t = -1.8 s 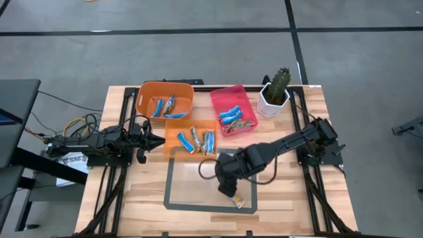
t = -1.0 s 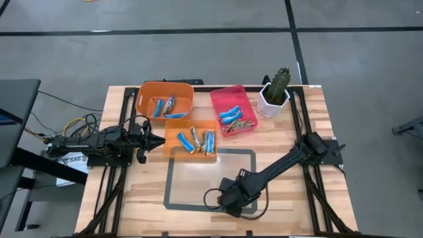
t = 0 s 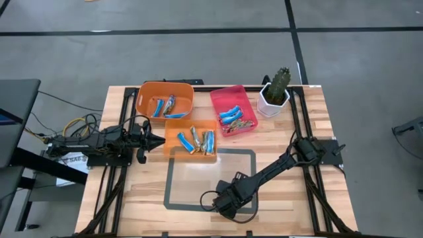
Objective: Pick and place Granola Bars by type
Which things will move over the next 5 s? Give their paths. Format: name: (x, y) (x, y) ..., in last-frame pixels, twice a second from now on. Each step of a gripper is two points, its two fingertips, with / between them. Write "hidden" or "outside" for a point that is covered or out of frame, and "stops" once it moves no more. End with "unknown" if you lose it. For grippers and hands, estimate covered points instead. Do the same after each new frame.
granola bar in blue and gold wrapper: hidden hidden hidden hidden (178, 186) (176, 168) (173, 151) (173, 136) (177, 131) (184, 133) (194, 138)
robot's right gripper: (230, 200)/(234, 189) (230, 199)/(233, 191) (230, 196)/(231, 194) (208, 204)/(208, 203) (181, 195)/(182, 194) (175, 188)/(176, 187) (172, 162)/(172, 162) (172, 132)/(173, 132) (174, 130)/(175, 130) (183, 132)/(184, 132) (197, 140)/(198, 140)

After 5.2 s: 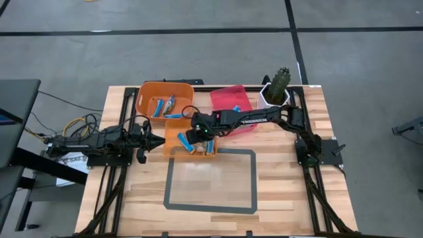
robot's right gripper: (198, 140)/(199, 140) (198, 140)/(201, 139) (196, 140)/(199, 139) (184, 135)/(187, 134) (170, 128)/(173, 127) (171, 142)/(173, 140) (176, 159)/(178, 155) (172, 162)/(173, 157) (186, 155)/(186, 150) (198, 144)/(198, 138) (230, 137)/(231, 132)

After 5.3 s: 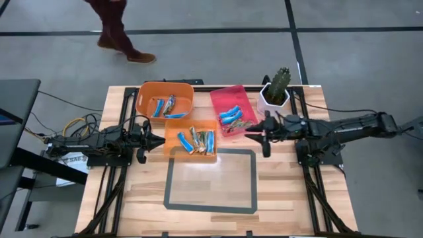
robot's right gripper: (243, 135)/(244, 131) (258, 135)/(258, 131) (261, 137)/(262, 133) stops

